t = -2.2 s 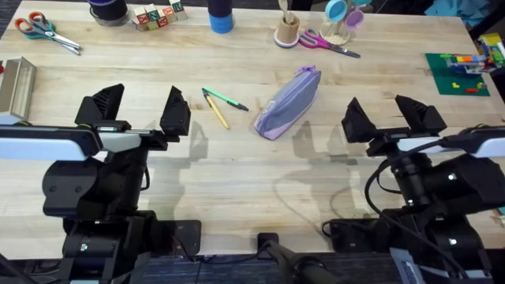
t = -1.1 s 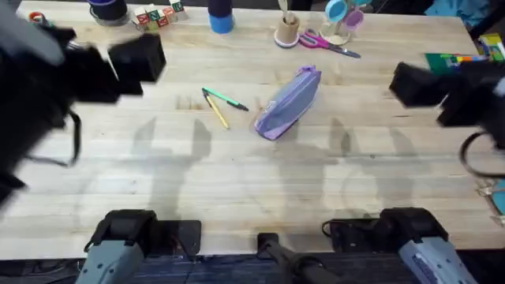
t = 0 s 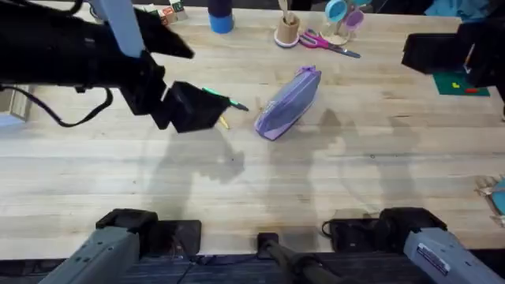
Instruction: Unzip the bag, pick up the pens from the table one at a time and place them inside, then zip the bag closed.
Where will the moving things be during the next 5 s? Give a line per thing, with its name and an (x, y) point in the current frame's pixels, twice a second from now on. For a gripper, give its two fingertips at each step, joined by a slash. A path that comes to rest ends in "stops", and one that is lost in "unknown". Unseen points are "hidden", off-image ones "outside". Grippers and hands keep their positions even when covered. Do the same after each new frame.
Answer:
robot's left gripper: (195, 54)/(227, 94) (219, 56)/(241, 105) (221, 69)/(241, 112) (251, 88)/(262, 120) (266, 103)/(275, 128) (273, 116)/(276, 121) (274, 117)/(274, 117) stops
robot's right gripper: (414, 42)/(478, 33) (414, 43)/(478, 33) (414, 43)/(479, 33) (414, 44)/(479, 32) (414, 44)/(479, 31) (414, 43)/(480, 30) (393, 46)/(450, 28) (364, 40)/(404, 28) (326, 51)/(355, 35) (322, 45)/(351, 32) (310, 58)/(336, 48)

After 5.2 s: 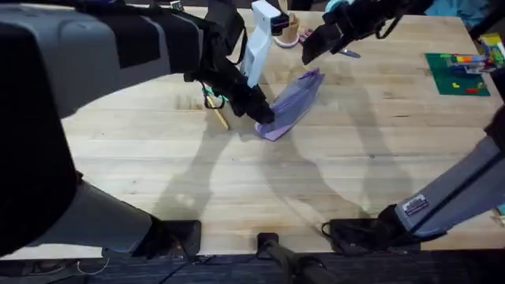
robot's right gripper: (306, 61)/(331, 50) (299, 72)/(321, 64) (308, 70)/(310, 69) (310, 70)/(311, 70) (316, 63)/(317, 63) (325, 45)/(325, 45) (335, 30)/(335, 30) (335, 29)/(335, 29) (321, 38)/(347, 12) (325, 51)/(343, 17) (323, 55)/(339, 22)

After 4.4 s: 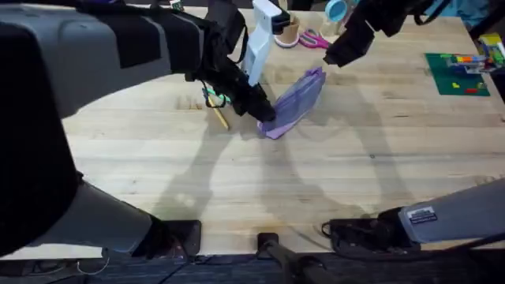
robot's right gripper: (326, 57)/(345, 26) (324, 52)/(341, 17) (314, 68)/(327, 39) (303, 82)/(314, 59) (305, 82)/(311, 67) (307, 78)/(310, 72) (309, 76)/(309, 76) (308, 76)/(308, 76) (314, 66)/(314, 66) (314, 65)/(314, 65) (330, 36)/(331, 35)

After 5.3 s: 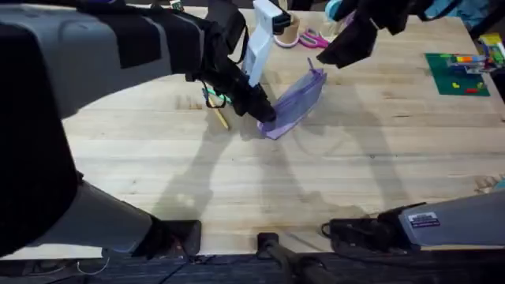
robot's right gripper: (319, 55)/(334, 19) (304, 54)/(325, 19) (321, 51)/(354, 22) (319, 62)/(351, 37) (320, 82)/(350, 62) (310, 75)/(339, 56) (305, 77)/(328, 62) (305, 74)/(321, 63) (310, 72)/(315, 68) (313, 70)/(313, 70) (288, 84)/(288, 84)

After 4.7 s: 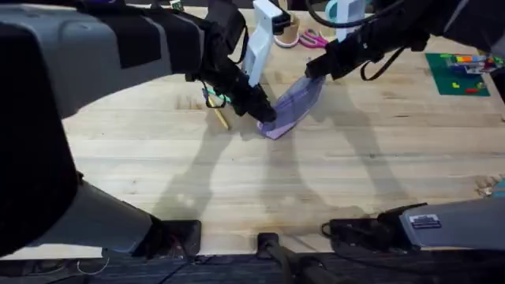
robot's left gripper: (275, 115)/(275, 115) (274, 115)/(274, 115) (274, 115)/(274, 115) (274, 116)/(274, 116) (274, 115)/(274, 116) (268, 105)/(282, 127) (256, 92)/(274, 117) (234, 62)/(257, 93) (224, 60)/(248, 89) stops
robot's right gripper: (308, 74)/(308, 74) (278, 92)/(278, 92) (268, 101)/(268, 101) (270, 106)/(295, 90) (313, 91)/(345, 62) (322, 86)/(356, 56) (325, 87)/(355, 52) (317, 71)/(328, 26) (328, 64)/(318, 14) (318, 53)/(318, 53) (308, 76)/(308, 76)

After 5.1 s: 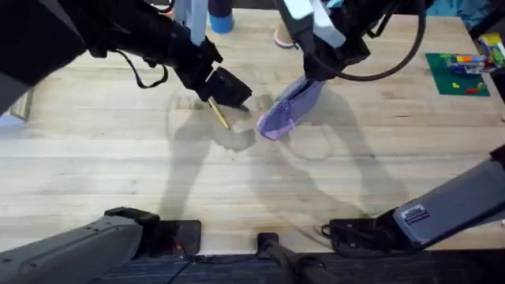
robot's left gripper: (224, 60)/(248, 89) (224, 60)/(248, 89) (224, 60)/(248, 89) (224, 60)/(248, 89) (224, 60)/(248, 89) (224, 49)/(255, 69) (203, 79)/(240, 62) (194, 85)/(229, 63) (194, 105)/(229, 90) (194, 115)/(228, 103) (196, 119)/(228, 108)
robot's right gripper: (307, 78)/(307, 78) (300, 90)/(300, 90) (297, 96)/(297, 96) (306, 109)/(288, 82) (306, 106)/(290, 78) (337, 76)/(331, 31) (325, 65)/(330, 21) stops

